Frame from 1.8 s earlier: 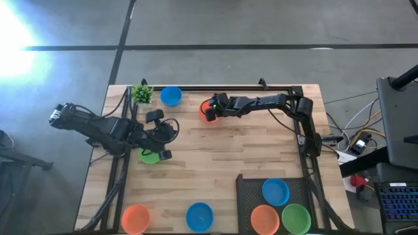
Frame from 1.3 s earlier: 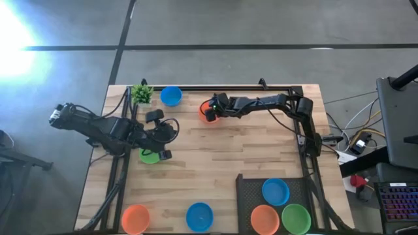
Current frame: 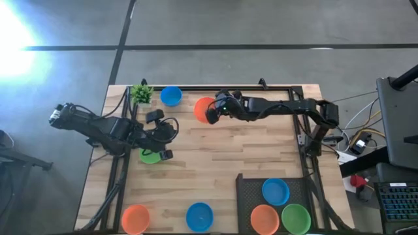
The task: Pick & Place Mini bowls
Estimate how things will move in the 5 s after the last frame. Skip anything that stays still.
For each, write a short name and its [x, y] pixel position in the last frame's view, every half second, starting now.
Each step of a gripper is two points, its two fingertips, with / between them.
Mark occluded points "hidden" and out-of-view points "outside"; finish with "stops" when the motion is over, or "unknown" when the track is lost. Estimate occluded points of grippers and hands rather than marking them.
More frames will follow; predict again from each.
orange mini bowl: [206, 110] [208, 111] [222, 112] [227, 113] [228, 114] [242, 126] [254, 146] [267, 165] [268, 182] [267, 197] [265, 210]
robot's right gripper: [215, 103]/[215, 103] [216, 102]/[216, 102] [228, 103]/[229, 103] [233, 103]/[233, 103] [234, 105]/[234, 105] [245, 116]/[245, 116] [265, 129]/[265, 129] [270, 152]/[270, 152] [272, 174]/[272, 174] [268, 187]/[268, 186] [267, 200]/[267, 200]

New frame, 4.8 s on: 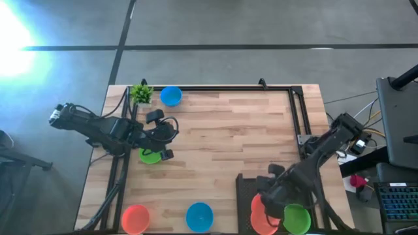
orange mini bowl: [266, 207] [264, 213] [263, 220] stops
robot's left gripper: [178, 132]/[178, 132] [178, 132]/[178, 132] [179, 133]/[179, 133] [179, 134]/[179, 134] [179, 134]/[179, 134] [179, 134]/[179, 134] [179, 134]/[179, 134] [179, 134]/[179, 134] [179, 137]/[179, 137] [184, 155]/[184, 155] [183, 171]/[183, 171]
robot's right gripper: [267, 195]/[267, 194] [265, 205]/[265, 205] [264, 206]/[264, 206] [265, 208]/[265, 206] [264, 210]/[264, 205] [260, 218]/[261, 212] [264, 212]/[264, 212] [268, 207]/[268, 207] [267, 209]/[267, 208] [262, 196]/[262, 196] [260, 189]/[260, 188]

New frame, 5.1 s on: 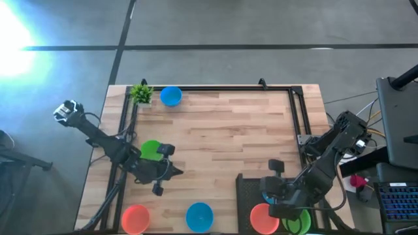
blue mini bowl: [199, 217] [199, 217] [199, 217] [199, 217] [199, 217] [199, 217] [199, 217] [198, 215] [199, 210] [205, 188] [208, 153]
robot's left gripper: [183, 173]/[183, 173] [182, 179]/[182, 179] [181, 179]/[181, 181] [185, 187]/[184, 191] [193, 194]/[193, 198] [196, 200]/[195, 204] [197, 201]/[196, 204] [196, 204]/[196, 206] [202, 197]/[202, 197] [204, 174]/[204, 174] [201, 142]/[201, 142]
robot's right gripper: [260, 189]/[260, 188] [258, 187]/[258, 187] [256, 190]/[256, 190] [256, 190]/[256, 190] [256, 190]/[256, 190] [256, 190]/[256, 190] [256, 190]/[256, 190] [256, 190]/[256, 190] [253, 186]/[253, 186] [248, 172]/[248, 172] [241, 161]/[241, 161]

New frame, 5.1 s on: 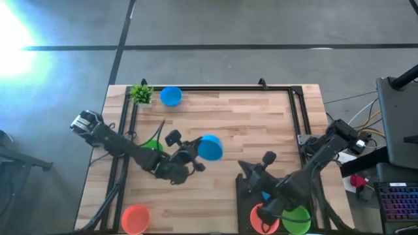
blue mini bowl: [209, 148] [210, 142] [213, 141] [215, 138] [217, 134] [219, 134] [220, 135] [221, 137] [220, 138] [220, 139] [228, 137]
robot's left gripper: [202, 138]/[202, 138] [203, 131]/[203, 131] [209, 130]/[209, 130] [213, 127]/[213, 127] [214, 125]/[214, 125] [215, 124]/[215, 124] [216, 122]/[216, 122] [218, 130]/[218, 130] [218, 136]/[218, 137] stops
robot's right gripper: [239, 161]/[239, 160] [236, 151]/[236, 151] [234, 143]/[235, 141] [231, 143]/[236, 137] [231, 139]/[235, 134] [231, 139]/[234, 134] [231, 140]/[234, 135] [230, 139]/[233, 134] [230, 137]/[232, 134] [231, 134]/[231, 134] [237, 128]/[237, 128]

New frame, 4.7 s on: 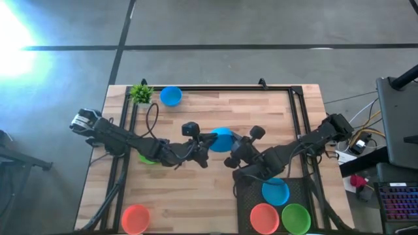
blue mini bowl: [221, 140] [233, 136] [249, 157] [267, 174] [275, 187] [274, 189] stops
robot's left gripper: [216, 134]/[216, 137] [214, 137]/[214, 140] [209, 139]/[210, 143] [207, 139]/[208, 142] [207, 139]/[208, 142] [207, 139]/[208, 142] [207, 139]/[208, 142] [207, 139]/[208, 142] [207, 139]/[208, 142] [207, 139]/[208, 142] [202, 140]/[203, 143]
robot's right gripper: [232, 133]/[232, 133] [242, 126]/[242, 126] [254, 146]/[254, 146] [272, 162]/[272, 162] [282, 176]/[282, 176] [281, 178]/[281, 178] [281, 179]/[282, 178] [279, 183]/[281, 180] [278, 180]/[279, 179] [281, 177]/[281, 177] [279, 176]/[279, 176]

